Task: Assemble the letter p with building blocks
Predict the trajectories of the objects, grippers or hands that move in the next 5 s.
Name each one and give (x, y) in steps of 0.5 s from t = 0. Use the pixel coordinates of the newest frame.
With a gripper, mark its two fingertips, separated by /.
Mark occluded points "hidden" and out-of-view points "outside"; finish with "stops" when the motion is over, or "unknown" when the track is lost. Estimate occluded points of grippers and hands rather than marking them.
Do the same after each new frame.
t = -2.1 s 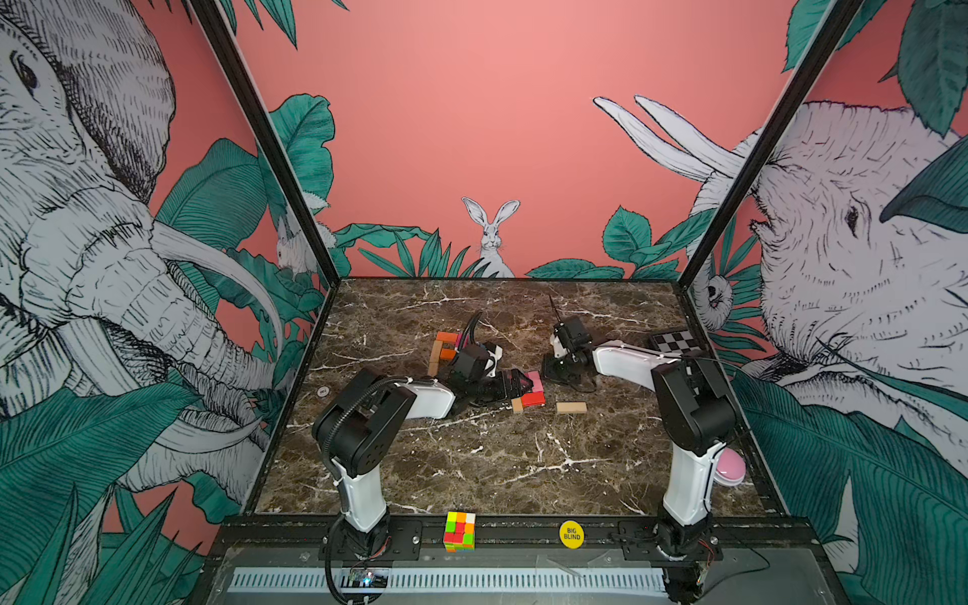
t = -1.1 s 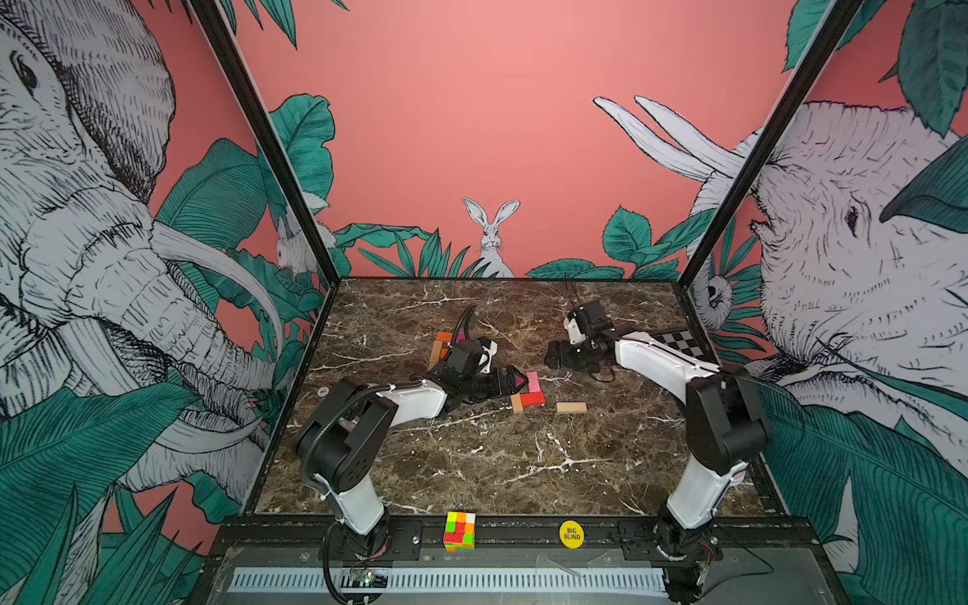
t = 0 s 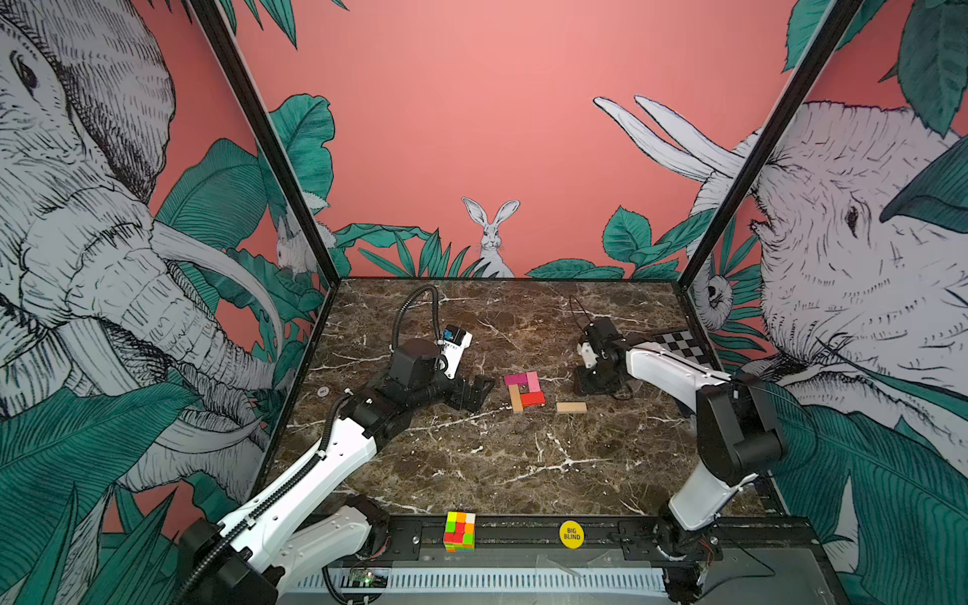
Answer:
plain wooden block: (572, 407) (572, 407) (570, 407) (570, 407) (570, 407) (567, 408) (564, 407) (565, 409) hidden (537, 436) hidden
left gripper: (486, 398)/(495, 381) (486, 398)/(495, 381) (484, 399)/(495, 383) (484, 400)/(493, 383) (483, 401)/(493, 384) (482, 401)/(493, 384) (482, 401)/(493, 384) (479, 403)/(490, 386) (477, 405)/(488, 388) (465, 413)/(475, 394) (455, 419)/(466, 399)
right gripper: (576, 389)/(576, 380) (579, 393)/(579, 384) (584, 407)/(582, 396) (584, 401)/(583, 392) (580, 399)/(579, 390) (576, 408)/(574, 398) (571, 418)/(569, 405) (562, 415)/(560, 402) (554, 415)/(552, 403) (538, 432)/(534, 420) (517, 442)/(514, 430)

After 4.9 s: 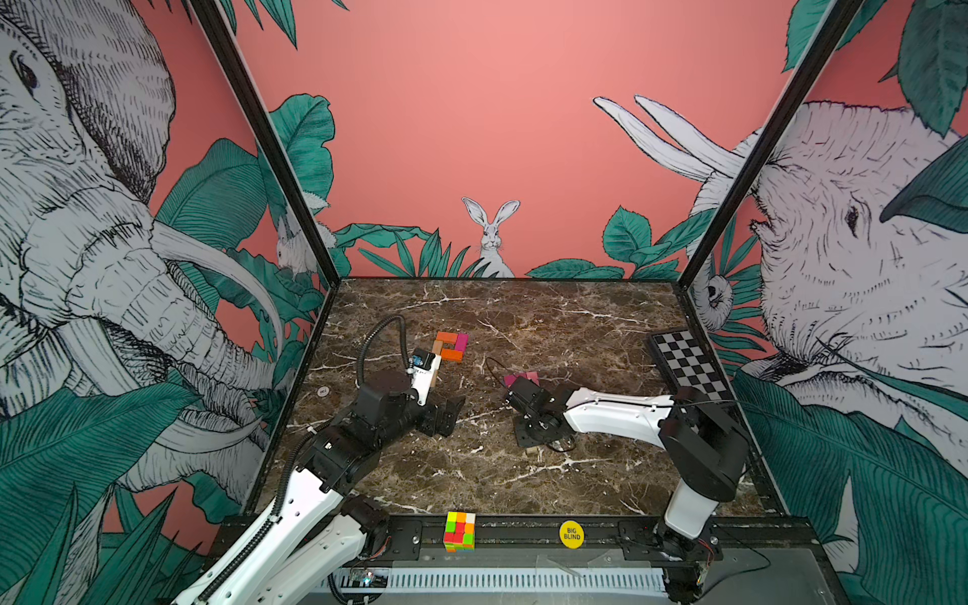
left gripper: (455, 419)/(466, 399) (454, 419)/(464, 399) (454, 419)/(464, 399) (454, 420)/(464, 401) (454, 420)/(464, 401) (455, 422)/(464, 404) (489, 429)/(493, 418) (511, 432)/(511, 426) stops
right gripper: (519, 443)/(516, 431) (510, 437)/(508, 425) (510, 437)/(508, 425) (508, 436)/(507, 423) (510, 437)/(508, 425) (534, 436)/(531, 423) (537, 441)/(535, 431) (537, 445)/(535, 437) (530, 447)/(529, 440) stops

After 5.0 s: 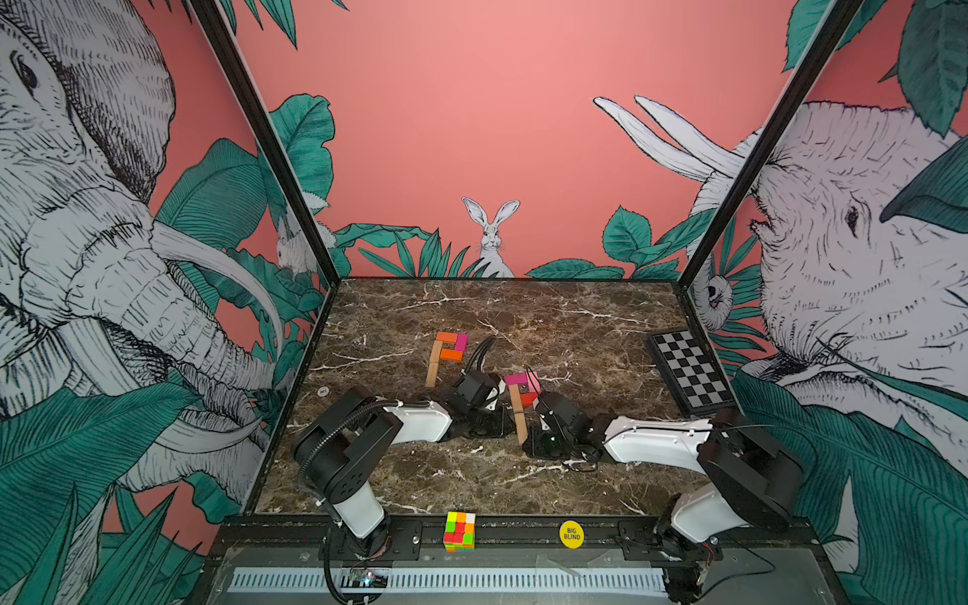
right gripper: (523, 449)/(525, 443) (523, 449)/(525, 443) (523, 449)/(525, 443) (524, 448)/(525, 442) (525, 448)/(525, 442) (537, 445)/(537, 437) (531, 433)/(531, 425) stops

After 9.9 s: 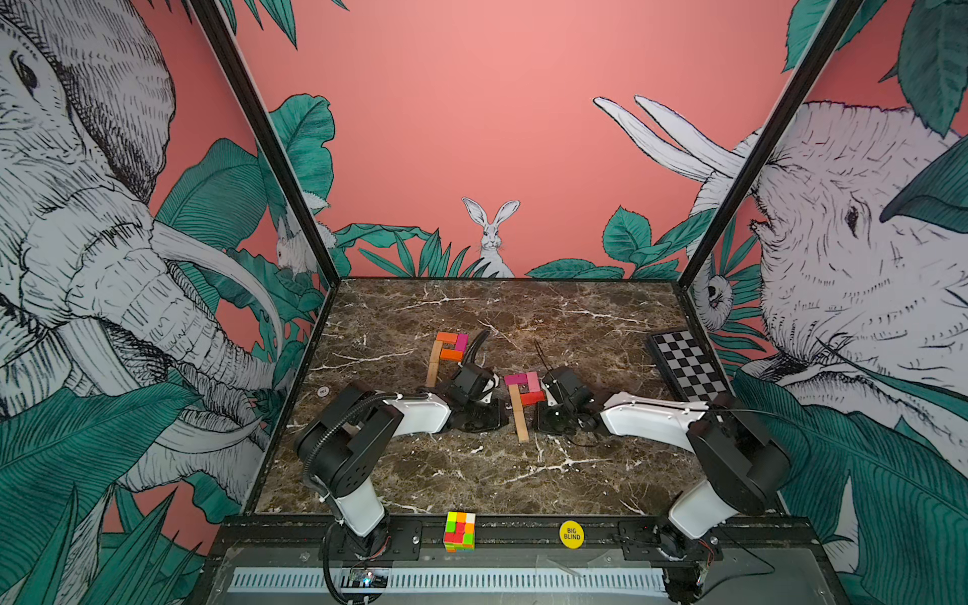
left gripper: (508, 422)/(508, 417) (505, 403)/(505, 398) (503, 387)/(503, 381) (505, 383)/(505, 377) (505, 383)/(505, 377) (506, 383)/(506, 377) (507, 383)/(507, 377) (506, 383)/(506, 377) (502, 386)/(502, 380) (495, 387)/(495, 380) (462, 373)/(455, 366)
right gripper: (534, 428)/(534, 420) (544, 410)/(544, 403) (549, 392)/(549, 386) (536, 381)/(537, 375) (530, 375)/(531, 370) (527, 373)/(528, 368) (525, 371)/(527, 367) (528, 371)/(529, 367) (537, 381)/(538, 375) (549, 387)/(551, 381) (599, 387)/(599, 374)

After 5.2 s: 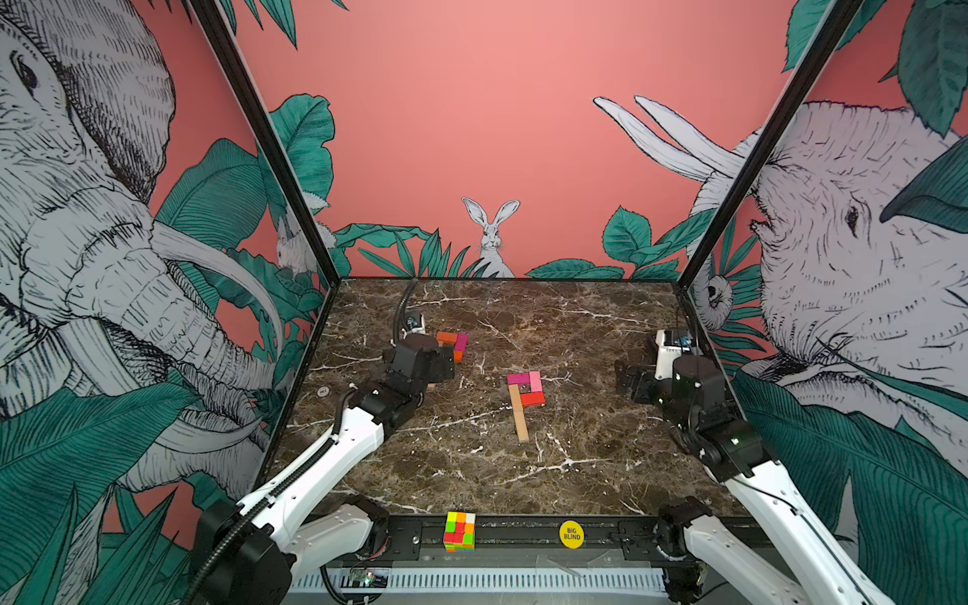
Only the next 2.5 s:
left gripper: (449, 368)/(439, 360) (374, 378)/(358, 377) (371, 384)/(354, 384) (406, 373)/(390, 370) (412, 371)/(398, 368) (411, 372)/(398, 368)
right gripper: (619, 387)/(619, 371) (637, 402)/(641, 390) (638, 399)/(646, 389) (629, 392)/(636, 380) (622, 386)/(628, 375) (617, 383)/(623, 372)

